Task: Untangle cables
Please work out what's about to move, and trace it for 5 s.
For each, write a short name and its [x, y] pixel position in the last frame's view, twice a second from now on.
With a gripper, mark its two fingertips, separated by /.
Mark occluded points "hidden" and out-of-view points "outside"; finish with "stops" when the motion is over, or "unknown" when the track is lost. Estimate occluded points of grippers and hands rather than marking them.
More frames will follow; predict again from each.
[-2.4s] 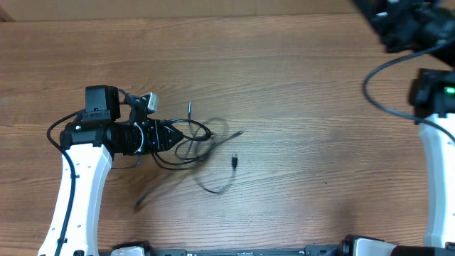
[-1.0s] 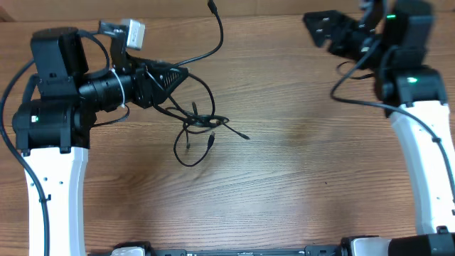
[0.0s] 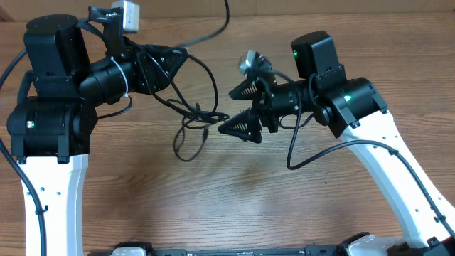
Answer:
thick black cable: [190, 75] [191, 62] [192, 50] [156, 69] [164, 76] [175, 75] [182, 72] stops
long thin black cable: [195, 131] [216, 109] [238, 87] [179, 128] [183, 139] [188, 136] [194, 132] [192, 133] [179, 142] [194, 141] [191, 139]
short thin black cable: [199, 124] [215, 102] [231, 80] [183, 121] [185, 139] [186, 139] [188, 136] [188, 136] [185, 141] [194, 138] [192, 137]
robot's left gripper: [172, 53]/[186, 53] [172, 56]/[183, 48] [154, 50]/[162, 40] [142, 50]/[148, 41] [157, 58]/[164, 49] [165, 59]/[174, 50] [180, 62]/[191, 54] [180, 62]/[191, 54] [180, 61]/[191, 54] [180, 61]/[191, 54] [179, 58]/[190, 50]
robot's right gripper: [222, 129]/[229, 97] [219, 106]/[219, 106] [300, 66]/[309, 67] [316, 63]/[331, 66] [241, 114]/[245, 97] [217, 140]/[217, 120] [205, 118]/[205, 109] [240, 67]/[240, 67] [292, 43]/[329, 44] [226, 115]/[245, 95] [214, 155]/[219, 130]

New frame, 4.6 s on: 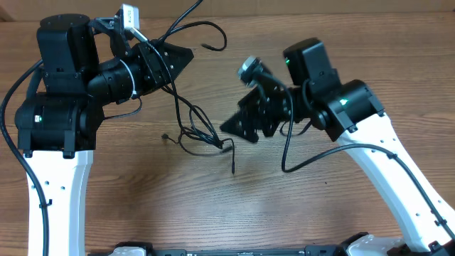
thick black cable: [185, 73] [182, 71] [178, 65] [181, 55] [217, 58] [252, 60] [317, 52] [295, 63] [244, 81] [226, 86] [225, 77]
long thin black cable: [201, 139] [188, 139] [199, 139] [215, 105] [256, 82] [297, 59] [322, 63] [296, 104] [268, 131] [258, 136] [252, 128]
short thin black cable: [197, 137] [191, 137] [206, 137] [217, 105] [260, 82] [303, 58] [328, 64] [285, 98] [242, 120] [227, 126] [224, 120]
robot's left gripper: [180, 61]/[191, 53] [179, 59]/[189, 49] [177, 56]/[185, 42] [174, 62]/[183, 48] [159, 80]/[169, 66] [163, 87]/[174, 73] [146, 102]/[172, 73] [189, 69]/[217, 70] [208, 72]/[227, 80] stops
robot's right gripper: [224, 130]/[238, 108] [213, 153]/[218, 127] [213, 139]/[213, 139] [233, 94]/[234, 94] [279, 43]/[280, 43] [338, 25]/[338, 25] [377, 20]/[377, 20] [302, 70]/[302, 70] [244, 97]/[244, 97] [235, 88]/[236, 88] [231, 80]/[231, 80]

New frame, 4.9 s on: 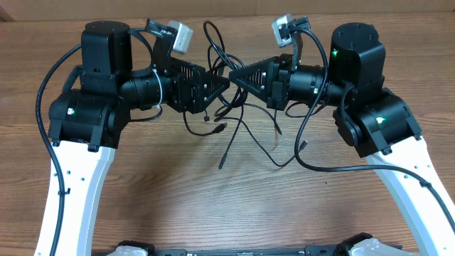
thick black cable: [226, 75] [224, 84] [225, 104] [227, 130] [226, 130] [226, 130] [226, 130] [226, 130] [226, 130] [224, 125] [222, 121]
long thin black cable: [252, 127] [254, 130] [259, 137] [261, 149] [263, 151] [263, 151] [263, 151] [263, 151] [263, 151] [258, 148] [253, 145]
short thin black cable: [224, 118] [228, 122] [227, 128] [223, 141] [229, 139] [229, 139] [229, 139] [229, 139] [229, 139] [226, 135] [224, 130]
robot's left gripper: [205, 72]/[228, 82] [205, 72]/[227, 82] [206, 82]/[227, 90] [207, 87]/[226, 90] [210, 104]/[226, 105] [215, 94]/[233, 97] [178, 88]/[200, 81] [174, 94]/[197, 86] [163, 91]/[189, 83] [163, 92]/[189, 85] [164, 94]/[194, 89]
robot's right gripper: [233, 77]/[233, 77] [226, 88]/[226, 88] [227, 95]/[226, 91] [243, 122]/[235, 110] [255, 91]/[248, 79] [244, 76]/[271, 68] [251, 110]/[281, 102] [234, 131]/[260, 135] [239, 144]/[252, 154] [224, 133]/[225, 133] [228, 119]/[228, 119]

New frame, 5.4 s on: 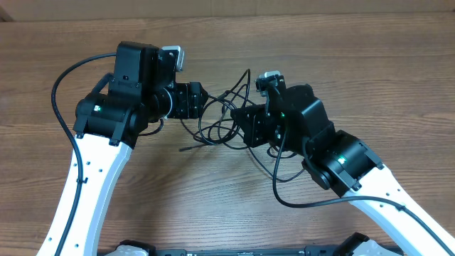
thick black cable: [221, 117] [219, 114] [214, 108] [209, 105] [202, 111] [195, 112] [200, 114] [203, 116] [207, 119] [209, 117] [211, 114]
long thin black cable: [249, 142] [245, 143] [240, 143] [235, 145] [228, 154] [225, 156] [228, 156] [230, 157] [237, 158] stops
short thin black cable: [222, 127] [221, 125] [218, 124] [213, 123] [203, 128] [195, 129] [199, 129] [201, 130] [205, 133] [206, 131] [208, 129]
robot's left gripper: [179, 95]/[207, 96] [188, 97]/[210, 98] [189, 97]/[210, 98] [202, 101]/[202, 101] [197, 100]/[197, 100] [196, 101]/[196, 101] [215, 104]/[215, 104] [223, 106]/[223, 106] [227, 107]/[227, 107] [227, 107]/[227, 107] [233, 97]/[233, 97]
robot's right gripper: [235, 114]/[236, 114] [240, 105]/[240, 105] [226, 88]/[226, 88] [227, 95]/[227, 95] [304, 71]/[304, 71] [306, 89]/[333, 90] [248, 131]/[273, 127] [229, 137]/[248, 133] [234, 135]/[253, 118] [242, 117]/[260, 103] [235, 123]/[253, 107]

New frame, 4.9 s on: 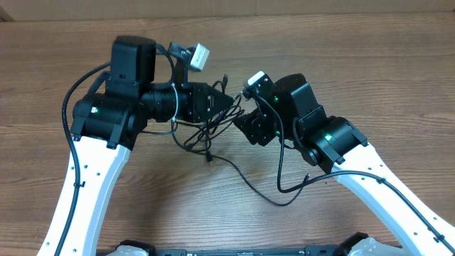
thick black cable: [210, 115] [213, 105] [227, 92] [234, 88] [234, 86] [205, 89] [146, 92] [80, 89] [169, 82] [186, 71] [193, 71]
long thin black cable: [240, 158] [242, 154] [245, 149] [251, 144] [266, 127] [281, 122] [262, 146] [146, 162] [198, 155] [205, 156] [205, 156]
short thin black cable: [208, 130] [213, 123] [220, 122] [233, 115] [265, 93] [300, 86] [291, 107] [146, 181] [186, 165] [186, 158] [186, 158]
robot's left gripper: [232, 99]/[232, 99] [237, 88]/[237, 88] [242, 89]/[242, 89] [239, 102]/[239, 102] [187, 91]/[188, 91] [148, 79]/[148, 79] [80, 44]/[80, 44] [87, 35]/[87, 35] [171, 48]/[171, 48] [182, 22]/[182, 22] [202, 15]/[202, 15]
robot's right gripper: [236, 122]/[255, 107] [235, 95]/[255, 83] [246, 68]/[271, 63] [266, 54]/[305, 59] [344, 43]/[380, 60] [398, 50]/[431, 75] outside [397, 48]/[425, 58] [287, 84]/[306, 74] [242, 118]/[261, 95] [225, 139]/[237, 110]

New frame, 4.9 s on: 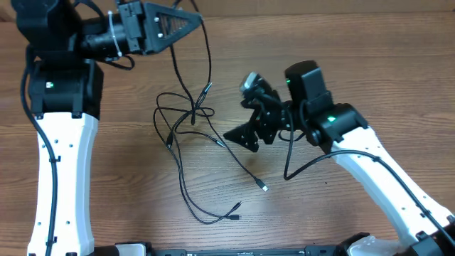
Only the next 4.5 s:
thick black cable: [193, 71] [193, 73] [196, 73] [200, 73] [203, 73] [189, 77] [176, 81] [180, 83] [187, 86] [188, 98]
long thin black cable: [205, 156] [205, 156] [206, 156] [212, 162] [224, 153] [271, 139] [319, 125] [328, 122] stops
short thin black cable: [186, 158] [186, 159] [189, 159] [195, 165] [213, 149] [305, 140] [397, 130] [411, 124] [405, 119] [405, 119]
robot's left gripper: [200, 19]/[200, 19] [198, 9]/[198, 9] [202, 4]/[202, 4] [204, 0]/[204, 0] [201, 5]/[201, 5] [180, 9]/[180, 9] [176, 10]/[176, 10] [178, 16]/[178, 16] [182, 33]/[181, 33] [182, 38]/[182, 38]
robot's right gripper: [227, 136]/[240, 107] [218, 133]/[225, 107] [209, 138]/[211, 119] [207, 130]/[207, 130] [236, 88]/[236, 88] [371, 52]/[371, 52] outside [448, 51]/outside [364, 84]/[389, 107] [379, 81]/[389, 113]

